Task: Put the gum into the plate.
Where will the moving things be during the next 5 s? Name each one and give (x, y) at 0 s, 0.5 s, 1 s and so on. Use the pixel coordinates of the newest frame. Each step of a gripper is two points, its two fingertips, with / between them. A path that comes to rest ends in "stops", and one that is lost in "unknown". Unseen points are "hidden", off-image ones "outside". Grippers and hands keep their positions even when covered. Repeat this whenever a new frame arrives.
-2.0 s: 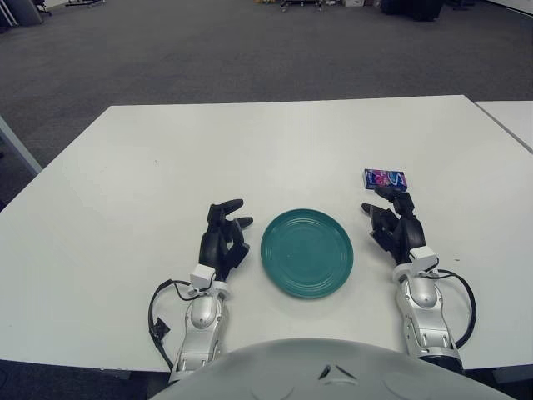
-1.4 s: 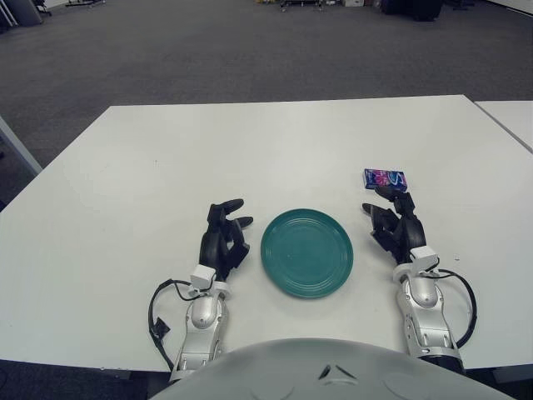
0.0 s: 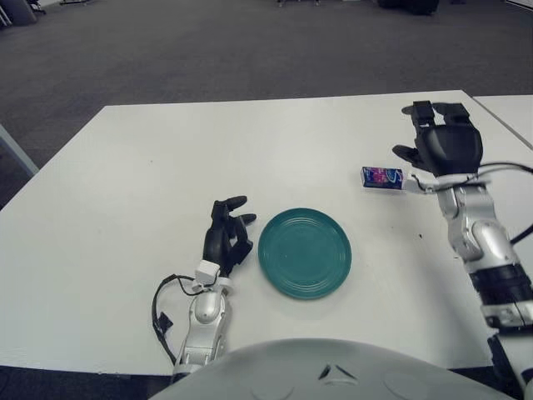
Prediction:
blue and pink gum pack: (381, 177) (381, 177) (381, 177) (381, 177) (383, 178) (387, 177) (391, 177) (395, 179) (394, 181) (392, 182) (389, 170)
right gripper: (393, 149)/(402, 111) (386, 163)/(384, 127) (379, 177)/(366, 143) (366, 189)/(364, 156) (363, 195)/(363, 164) (367, 194)/(367, 165) (371, 191)/(372, 165) (373, 189)/(377, 169) (370, 188)/(375, 173) (368, 188)/(372, 176) (364, 177)/(367, 164)

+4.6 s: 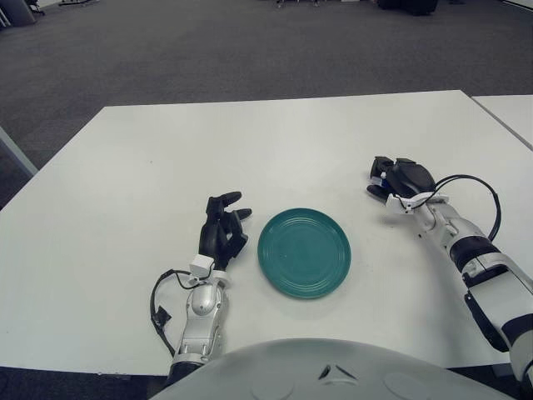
blue and pink gum pack: (391, 182) (389, 168) (386, 154) (381, 144) (356, 174) (330, 209) (314, 230) (309, 238) (308, 240) (303, 238) (295, 236)
left gripper: (234, 212)/(242, 194) (234, 211)/(242, 194) (235, 211)/(242, 194) (235, 211)/(243, 194) (237, 211)/(244, 195) (238, 212)/(245, 196) (240, 213)/(246, 196) (239, 213)/(246, 197) (235, 209)/(242, 192) (231, 203)/(238, 185) (233, 200)/(240, 179)
right gripper: (367, 188)/(371, 176) (363, 176)/(367, 162) (360, 163)/(362, 148) (354, 154)/(355, 138) (331, 183)/(330, 165) (312, 220)/(306, 200) (301, 243)/(291, 224) (301, 252)/(287, 235) (302, 257)/(282, 231) (301, 259)/(274, 223) (299, 259)/(268, 217)

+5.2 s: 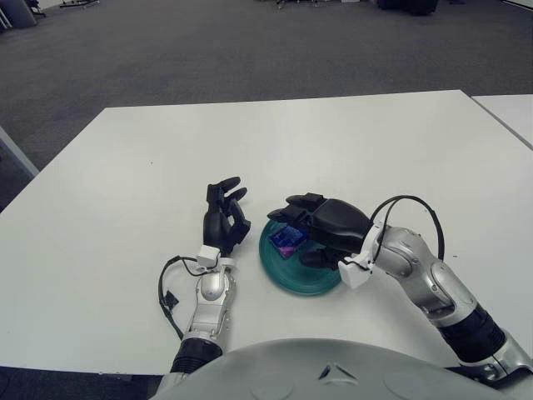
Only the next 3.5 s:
left gripper: (233, 199)/(240, 178) (234, 205)/(241, 185) (236, 212)/(244, 192) (231, 221)/(242, 200) (226, 230)/(240, 208) (223, 238)/(239, 216) stops
right gripper: (300, 260)/(267, 216) (321, 219)/(304, 172) (354, 195)/(349, 163) (360, 203)/(357, 174) (366, 211)/(364, 185) (372, 217)/(371, 194) (374, 223)/(373, 200) (376, 227)/(374, 204)

